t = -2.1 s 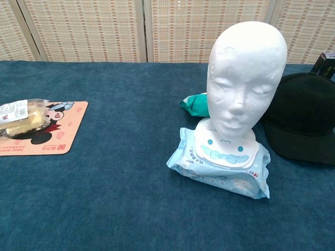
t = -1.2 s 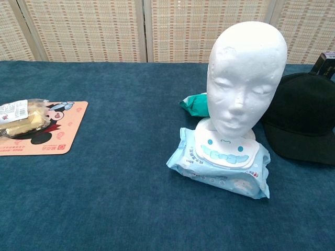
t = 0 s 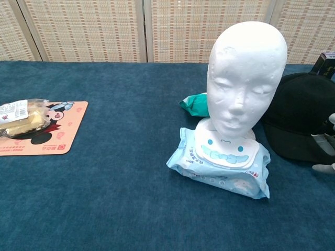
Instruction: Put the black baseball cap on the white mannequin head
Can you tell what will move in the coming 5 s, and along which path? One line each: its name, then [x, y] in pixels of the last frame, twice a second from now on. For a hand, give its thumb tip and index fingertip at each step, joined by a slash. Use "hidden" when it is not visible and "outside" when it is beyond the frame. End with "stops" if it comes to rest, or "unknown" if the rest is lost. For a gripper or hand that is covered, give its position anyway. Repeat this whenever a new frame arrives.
black baseball cap: [306, 118] [307, 115] [309, 103] [312, 89] [313, 81] [313, 76] [312, 75] [312, 74] [312, 71] [315, 59] [316, 35]
five-fingered robot hand: [313, 167]/[312, 135] [311, 163]/[311, 131] [313, 157]/[314, 125] outside outside outside outside outside outside outside outside

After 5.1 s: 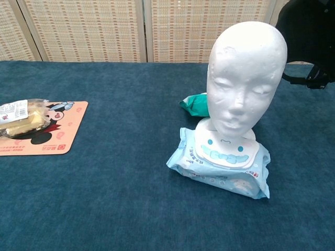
black baseball cap: [316, 30] [300, 22] [269, 20] [246, 23] [244, 25] [246, 27] [245, 31] [247, 38] [249, 48] [251, 53] [253, 54]
five-fingered robot hand: outside outside outside outside outside outside outside [254, 15]/[253, 11] [256, 46]/[255, 38] [260, 62]/[259, 54] [267, 64]/[263, 55]

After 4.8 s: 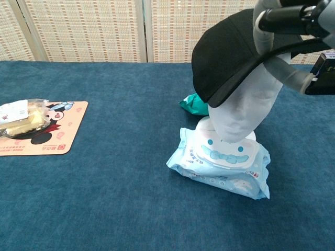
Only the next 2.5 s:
five-fingered robot hand: [264, 61]/[263, 53] [271, 67]/[262, 59] [287, 73]/[264, 45] [327, 67]/[310, 27] outside outside

